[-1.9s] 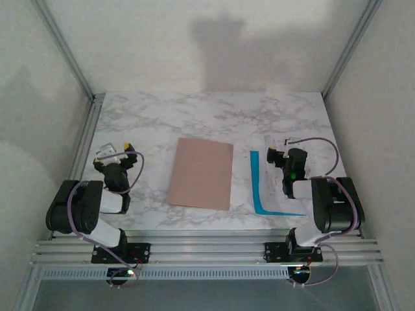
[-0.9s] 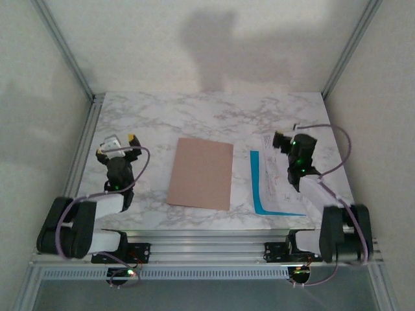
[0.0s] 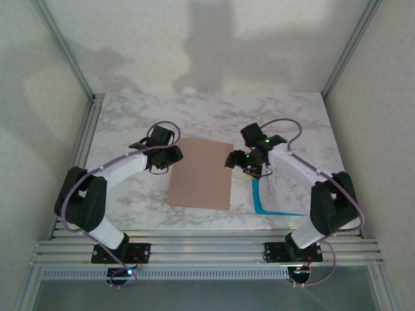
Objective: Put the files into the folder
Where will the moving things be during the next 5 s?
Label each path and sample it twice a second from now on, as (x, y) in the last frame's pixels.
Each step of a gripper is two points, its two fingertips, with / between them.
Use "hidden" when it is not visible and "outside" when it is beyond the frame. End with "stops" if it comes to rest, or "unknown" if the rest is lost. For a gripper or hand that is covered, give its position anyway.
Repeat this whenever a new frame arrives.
brown folder: (201, 174) (201, 174) (201, 174) (201, 174) (201, 174) (201, 173) (201, 172) (201, 171) (201, 169) (201, 167) (203, 164)
robot's left gripper: (169, 161)/(178, 156) (169, 173)/(175, 169) (170, 172)/(175, 169) (166, 177)/(178, 167) (174, 210)/(180, 194) (182, 205)/(185, 190) (188, 200)/(190, 190) (192, 194)/(193, 192) (193, 191)/(193, 191) (187, 190)/(194, 171) (205, 165)/(222, 164)
robot's right gripper: (230, 167)/(246, 175) (217, 174)/(233, 181) (214, 173)/(229, 180) (214, 173)/(229, 180) (214, 173)/(229, 181) (214, 173)/(228, 181) (213, 173)/(227, 181) (213, 171)/(227, 180) (217, 168)/(225, 174) (220, 162)/(220, 163) (219, 153)/(219, 154)

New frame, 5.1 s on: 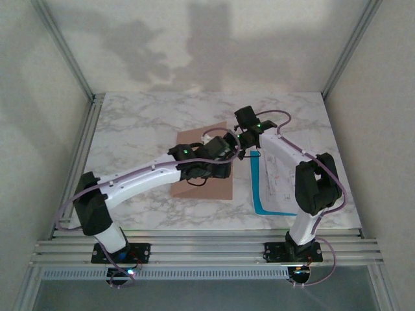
brown folder: (204, 163) (204, 163) (203, 159) (203, 157) (196, 158) (189, 162) (185, 165) (185, 165) (185, 165) (193, 167) (197, 168)
white printed sheet: (287, 172) (287, 172) (287, 172) (287, 172) (287, 172) (287, 172) (287, 172) (287, 172) (287, 172) (284, 171) (276, 166)
white printed sheet: (287, 174) (287, 174) (287, 174) (287, 174) (287, 174) (287, 174) (287, 174) (287, 174) (287, 174) (284, 172) (276, 168)
robot's left gripper: (207, 165)/(225, 167) (210, 169)/(214, 171) (204, 164)/(204, 164) (188, 155)/(188, 155) (165, 155)/(165, 155) (114, 171)/(130, 157) (130, 150)/(141, 141) (195, 164)/(201, 162) (216, 176)/(221, 176) (230, 177)/(234, 177) (232, 171)/(240, 172)
robot's right gripper: (219, 153)/(219, 153) (218, 152)/(219, 152) (230, 132)/(242, 147) (219, 159)/(226, 167) (210, 165)/(217, 171) (210, 165)/(216, 171) (218, 151)/(227, 159) (274, 172)/(283, 188) (277, 190)/(286, 208) (276, 191)/(285, 209) (268, 185)/(278, 201)

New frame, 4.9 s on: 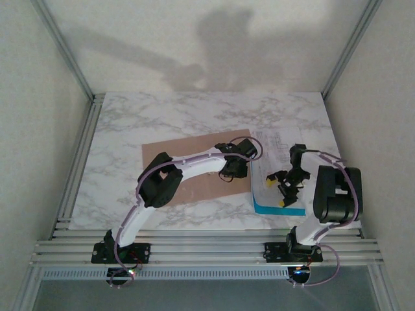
brown folder: (197, 168) (197, 168) (197, 168) (205, 162) (207, 158) stops
white printed sheet: (278, 167) (272, 159) (272, 159) (260, 154) (247, 149) (241, 144) (241, 144) (241, 144) (240, 144) (239, 144) (225, 145)
white printed sheet: (278, 170) (272, 163) (272, 162) (260, 158) (247, 153) (241, 150) stops
blue sheet: (277, 183) (277, 182) (276, 181) (265, 176) (251, 169) (244, 164) stops
robot's left gripper: (235, 173)/(240, 173) (205, 154)/(215, 152) (192, 163)/(203, 161) (198, 156)/(208, 155) (202, 153)/(212, 151) (204, 148)/(214, 145) (222, 139)/(231, 135) (224, 145)/(233, 141) (223, 151)/(231, 147) (227, 150)/(228, 149) (227, 143)/(227, 143)
robot's right gripper: (270, 187)/(279, 203) (267, 173)/(278, 191) (266, 186)/(280, 205) (252, 185)/(270, 198) (238, 177)/(255, 191) (232, 166)/(248, 181) (249, 144)/(257, 154) (250, 144)/(258, 154) (249, 144)/(257, 154) (248, 144)/(256, 154) (253, 130)/(264, 144)

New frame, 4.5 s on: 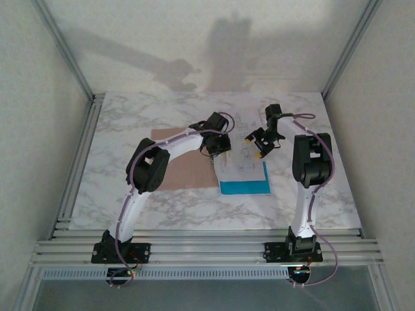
white printed sheet: (239, 144) (225, 145) (212, 146) (201, 147) (198, 149) (198, 149) (197, 149) (197, 149) (197, 148) (204, 141) (211, 135)
robot's left gripper: (227, 150)/(228, 149) (227, 143)/(227, 143) (200, 150)/(200, 150) (180, 163)/(180, 163) (179, 164)/(179, 164) (179, 165)/(179, 165) (179, 166)/(179, 166) (179, 166)/(179, 166) (179, 166)/(179, 166) (175, 166)/(181, 163) (144, 172)/(154, 160)
robot's right gripper: (248, 144)/(256, 154) (253, 130)/(264, 144) (244, 137)/(256, 149) (222, 145)/(236, 156) (211, 149)/(224, 159) (208, 152)/(220, 161) (204, 149)/(214, 156) (205, 153)/(212, 158) (205, 155)/(211, 158) (213, 153)/(213, 153) (220, 138)/(220, 138)

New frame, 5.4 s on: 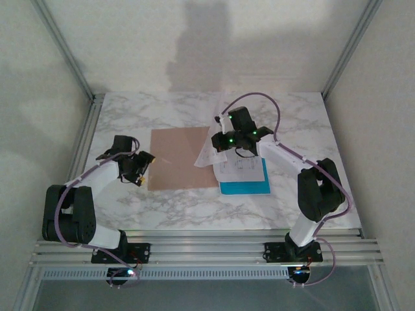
white printed sheet: (214, 133) (209, 136) (204, 139) (197, 144) (190, 149) (183, 151) (177, 153) (175, 154) (175, 155) stops
robot's right gripper: (213, 142)/(213, 142) (211, 150)/(212, 150) (208, 152)/(208, 152) (203, 158)/(203, 158) (198, 159)/(199, 159) (194, 157)/(195, 157) (189, 162)/(189, 162) (190, 164)/(190, 164) (187, 166)/(187, 166) stops

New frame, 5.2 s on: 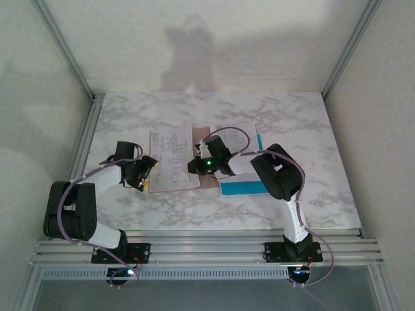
robot's left gripper: (147, 183)/(155, 166) (147, 182)/(155, 166) (149, 173)/(159, 158) (181, 176)/(188, 171) (184, 183)/(191, 178) stops
robot's right gripper: (187, 170)/(187, 170) (185, 170)/(189, 171) (194, 154)/(207, 159) (201, 151)/(215, 162) (197, 149)/(211, 161) (200, 153)/(213, 164) (201, 153)/(214, 164) (201, 154)/(215, 164) (200, 150)/(214, 160) (197, 147)/(211, 158) (197, 151)/(211, 161)

